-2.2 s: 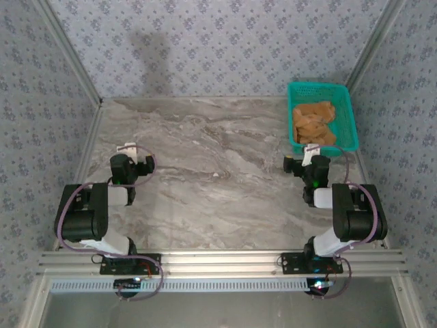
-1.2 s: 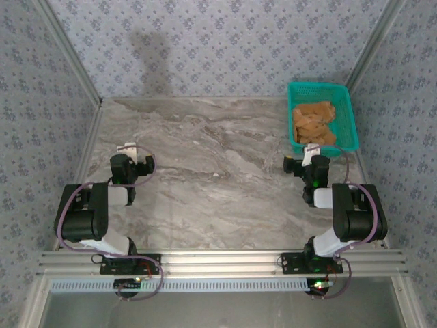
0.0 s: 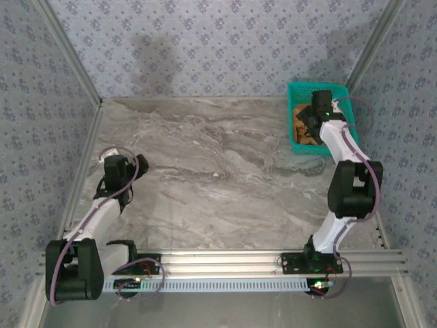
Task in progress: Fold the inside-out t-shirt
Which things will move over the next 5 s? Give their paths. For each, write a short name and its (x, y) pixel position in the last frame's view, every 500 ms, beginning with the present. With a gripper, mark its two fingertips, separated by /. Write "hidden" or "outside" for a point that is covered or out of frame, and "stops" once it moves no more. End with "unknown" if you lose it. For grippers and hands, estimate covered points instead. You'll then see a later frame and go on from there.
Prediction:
orange-brown t-shirt: (313, 124) (313, 124) (306, 118) (288, 104) (249, 131) (227, 153) (225, 154) (225, 154) (221, 142) (221, 141) (218, 150)
robot's left gripper: (119, 171)/(139, 159) (118, 173)/(138, 159) (114, 180)/(131, 163) (119, 175)/(137, 159) (130, 171)/(146, 158) (165, 166)/(181, 159) (191, 166)/(201, 161) (206, 164)/(206, 164) (171, 128)/(171, 128) (152, 117)/(152, 117) (164, 127)/(172, 123)
robot's right gripper: (305, 118)/(319, 135) (302, 124)/(304, 128) (303, 106)/(303, 107) (305, 58)/(305, 59) (250, 84)/(252, 84) (232, 127)/(248, 131) (228, 150)/(239, 154) (230, 159)/(230, 159) (250, 121)/(251, 122) (251, 111)/(251, 112) (241, 127)/(251, 133)

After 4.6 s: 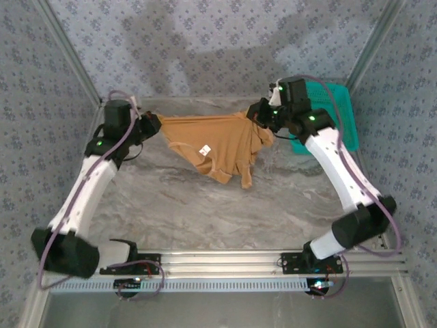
orange-brown t-shirt: (221, 141) (217, 152) (216, 152) (216, 152) (215, 152) (212, 153) (211, 153) (210, 152) (208, 151) (208, 135) (215, 163)
robot's left gripper: (158, 121)/(158, 121) (169, 136)/(180, 132) (190, 179)/(201, 175) (193, 180)/(202, 176) (195, 176)/(195, 176) (174, 173)/(178, 172) (177, 175)/(187, 173) (185, 172)/(187, 172) (171, 153)/(171, 153) (129, 105)/(129, 105) (156, 137)/(156, 137)
robot's right gripper: (248, 115)/(248, 115) (245, 133)/(255, 139) (250, 148)/(260, 154) (243, 174)/(253, 179) (242, 177)/(242, 177) (237, 189)/(244, 190) (246, 171)/(254, 174) (241, 156)/(249, 160) (247, 146)/(248, 146) (264, 113)/(264, 114) (258, 141)/(259, 142)

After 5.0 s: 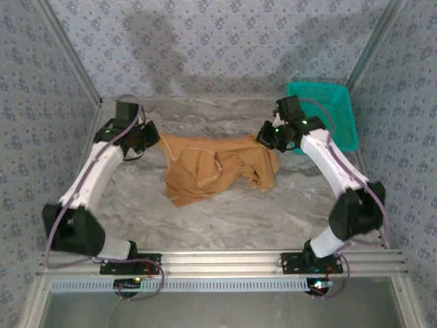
orange-brown t-shirt: (215, 163) (212, 166) (210, 168) (209, 166) (206, 159) (206, 163) (206, 163) (206, 162) (201, 156) (195, 147) (188, 138)
robot's left gripper: (155, 137)/(155, 137) (161, 158)/(172, 153) (188, 176)/(198, 172) (198, 144)/(198, 144) (188, 112)/(188, 112) (181, 121)/(181, 121) (180, 121)/(180, 121) (165, 113)/(165, 113) (168, 118)/(168, 118) (168, 119)/(168, 119) (136, 86)/(136, 86)
robot's right gripper: (258, 141)/(259, 141) (257, 157)/(265, 161) (256, 169)/(265, 173) (258, 169)/(266, 172) (256, 175)/(268, 179) (258, 183)/(265, 185) (261, 175)/(261, 175) (264, 171)/(274, 172) (269, 178)/(280, 181) (271, 177)/(272, 177) (285, 109)/(285, 109)

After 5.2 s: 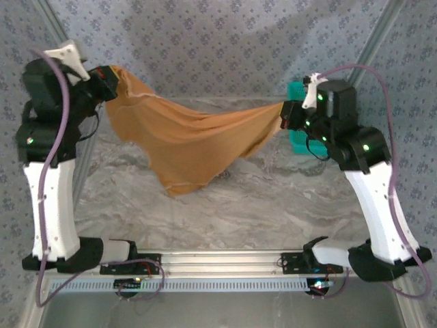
orange-brown t-shirt: (185, 135) (183, 142) (187, 155) (190, 168) (191, 167) (192, 165) (199, 169) (207, 176) (216, 178) (210, 186) (208, 189)
robot's left gripper: (112, 71)/(112, 71) (90, 41)/(90, 41) (157, 82)/(163, 79) (149, 128)/(157, 126) (153, 181)/(159, 177) (142, 170)/(146, 166) (136, 142)/(140, 138) (161, 177)/(167, 174) (167, 166)/(173, 163) (194, 120)/(200, 118) (159, 153)/(165, 149)
robot's right gripper: (285, 107)/(286, 107) (304, 104)/(304, 104) (270, 120)/(281, 122) (242, 178)/(252, 178) (222, 207)/(231, 205) (235, 210)/(235, 210) (251, 218)/(252, 218) (222, 165)/(228, 165) (232, 171)/(237, 171) (218, 189)/(225, 189) (231, 171)/(237, 171)

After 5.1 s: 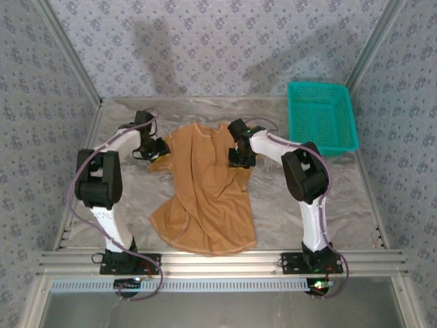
orange-brown t-shirt: (208, 189) (210, 167) (210, 154) (210, 154) (210, 154) (210, 152) (210, 152) (211, 148) (213, 144) (215, 142) (217, 143)
robot's left gripper: (161, 157)/(167, 154) (161, 132)/(165, 129) (152, 147)/(158, 144) (157, 189)/(163, 186) (157, 188)/(164, 185) (190, 190)/(196, 189) (203, 195)/(210, 201) (198, 178)/(201, 180) (187, 172)/(187, 172) (213, 151)/(213, 151) (224, 150)/(224, 150)
robot's right gripper: (234, 167)/(240, 167) (234, 141)/(240, 142) (229, 170)/(238, 168) (220, 217)/(230, 211) (224, 214)/(225, 213) (224, 199)/(225, 199) (226, 192)/(226, 192) (234, 188)/(235, 188) (243, 180)/(243, 180) (267, 144)/(267, 144) (262, 170)/(269, 171)

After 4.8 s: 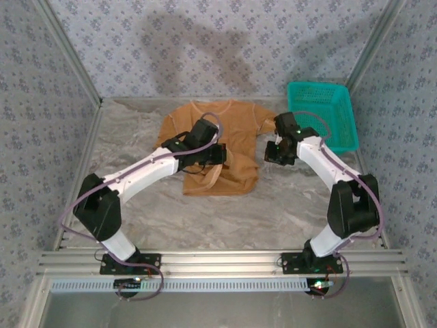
orange-brown t-shirt: (216, 143) (219, 143) (220, 139) (223, 133) (224, 142) (224, 155) (224, 168) (226, 174) stops
robot's left gripper: (224, 155)/(224, 155) (221, 142)/(221, 142) (219, 130)/(219, 130) (229, 114)/(229, 114) (205, 109)/(205, 109) (172, 117)/(172, 117) (174, 153)/(179, 150) (209, 157)/(218, 160) (227, 151)/(237, 154) (223, 158)/(235, 163) (230, 153)/(230, 153)
robot's right gripper: (268, 159)/(273, 160) (234, 190)/(237, 191) (216, 152)/(221, 155) (206, 133)/(220, 143) (215, 146)/(215, 146) (225, 143)/(226, 144) (232, 141)/(232, 141) (232, 147)/(233, 147) (233, 145)/(234, 145) (236, 143)/(237, 144) (242, 147)/(243, 147)

